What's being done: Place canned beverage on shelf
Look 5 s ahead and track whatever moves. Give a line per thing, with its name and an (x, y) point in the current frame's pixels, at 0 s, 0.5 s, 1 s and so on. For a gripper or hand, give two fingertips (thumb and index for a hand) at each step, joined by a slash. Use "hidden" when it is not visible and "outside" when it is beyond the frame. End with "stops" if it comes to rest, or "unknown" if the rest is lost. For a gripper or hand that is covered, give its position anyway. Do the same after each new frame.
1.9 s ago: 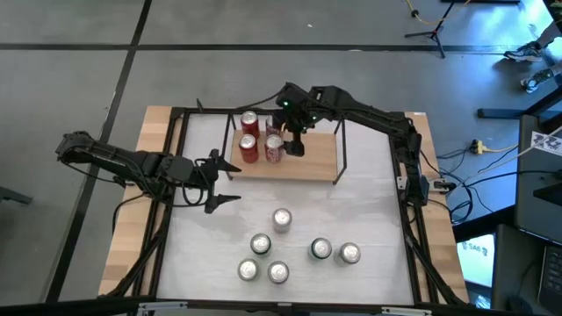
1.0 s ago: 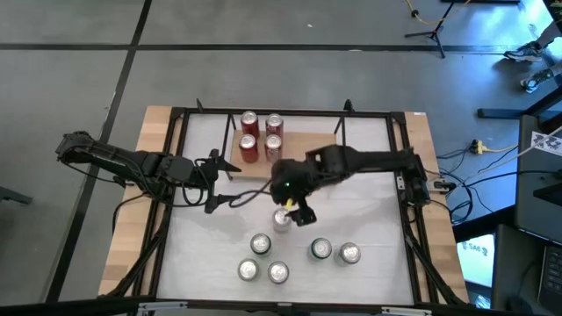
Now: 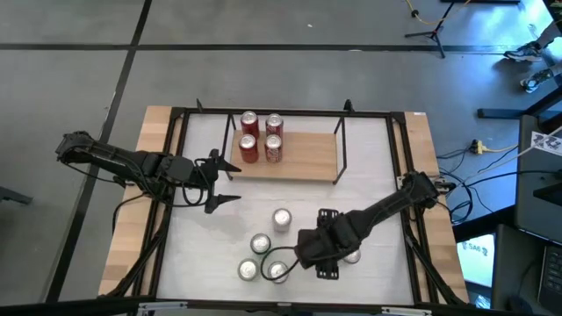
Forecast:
green soda can: hidden hidden hidden hidden hidden (308, 241) (300, 215) (295, 188) (297, 158) (298, 144) (299, 134)
robot's right gripper: (320, 260)/(322, 233) (321, 263)/(322, 238) (320, 264)/(321, 239) (319, 261)/(320, 240) (317, 260)/(318, 241) (317, 250)/(315, 232) (312, 228)/(308, 209) (302, 190)/(298, 172) (304, 161)/(301, 143) (310, 141)/(308, 124) (308, 135)/(303, 119)

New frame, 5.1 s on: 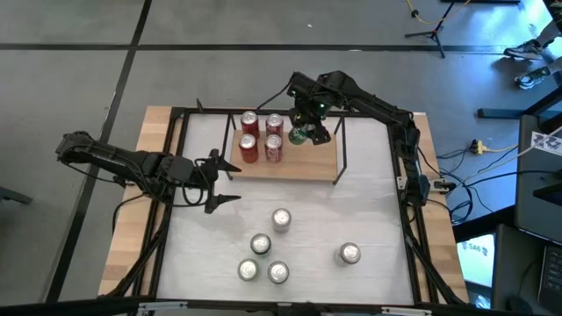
human hand: outside (327, 314)/(321, 300) (320, 312)/(316, 296) (323, 310)/(315, 293) (323, 308)/(315, 291) (322, 307)/(314, 291) (322, 307)/(314, 291) (323, 306)/(315, 290) stops

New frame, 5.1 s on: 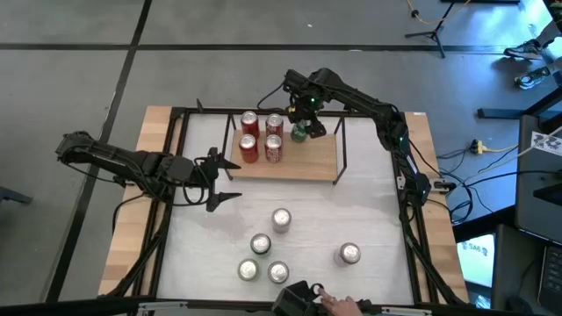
human hand: (322, 303)/(319, 289) (321, 302)/(319, 289) (320, 301)/(318, 289) (318, 299)/(316, 288) (317, 298)/(315, 286) (317, 297)/(315, 286) (315, 297)/(312, 286) (313, 297)/(310, 287) stops

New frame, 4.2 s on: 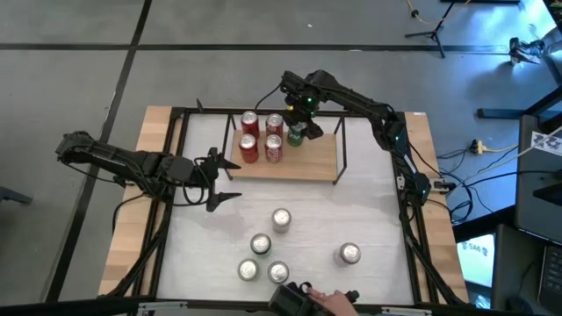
human hand: (310, 298)/(306, 288) (311, 297)/(307, 287) (311, 296)/(308, 286) (312, 296)/(309, 285) (309, 292)/(308, 281) (327, 306)/(320, 284) outside outside outside outside outside
robot's right gripper: (301, 137)/(293, 123) (302, 136)/(294, 122) (302, 136)/(294, 122) (302, 136)/(294, 122) (304, 137)/(294, 119) (310, 130)/(302, 112) (317, 129)/(314, 106) (341, 185)/(336, 159) (362, 218)/(364, 193) (348, 245)/(345, 219) (347, 268)/(342, 241)

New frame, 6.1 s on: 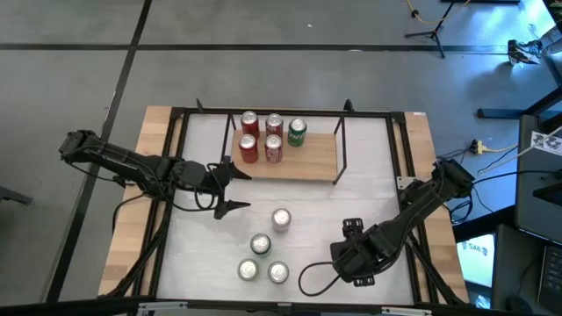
silver and red soda can: hidden hidden hidden hidden hidden hidden (312, 238) (293, 239) (295, 245) stops
robot's right gripper: (350, 267)/(346, 241) (351, 264)/(347, 240) (349, 261)/(346, 242) (347, 262)/(344, 242) (347, 261)/(344, 242) (338, 256)/(335, 237) (323, 231)/(319, 215) (326, 227)/(323, 214) (319, 229)/(317, 216) (320, 230)/(317, 217) (318, 238)/(315, 213)

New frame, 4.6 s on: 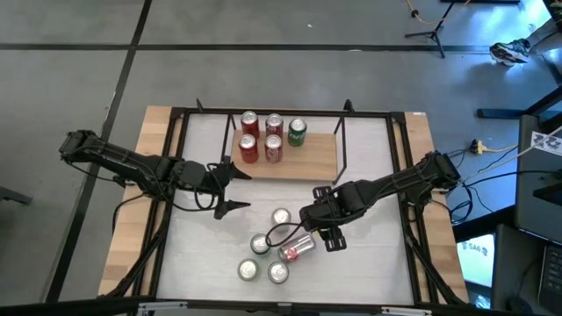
silver and red soda can: (297, 248) (297, 248) (297, 248) (297, 248) (296, 247) (295, 247) (298, 245) (305, 238) (304, 218) (299, 197) (286, 180)
robot's left gripper: (252, 179)/(251, 204) (252, 179)/(251, 204) (252, 179)/(251, 204) (252, 180)/(251, 205) (252, 180)/(251, 204) (252, 180)/(251, 204) (253, 180)/(251, 204) (254, 179)/(252, 203) (255, 177)/(254, 202) (257, 170)/(256, 195) (258, 166)/(258, 191)
robot's right gripper: (321, 232)/(318, 216) (314, 239)/(312, 214) (311, 250)/(309, 225) (305, 259)/(301, 235) (304, 259)/(300, 236) (305, 257)/(302, 240) (310, 256)/(308, 238) (317, 253)/(315, 234) (317, 237)/(316, 218) (305, 204)/(311, 185) (290, 186)/(300, 170)

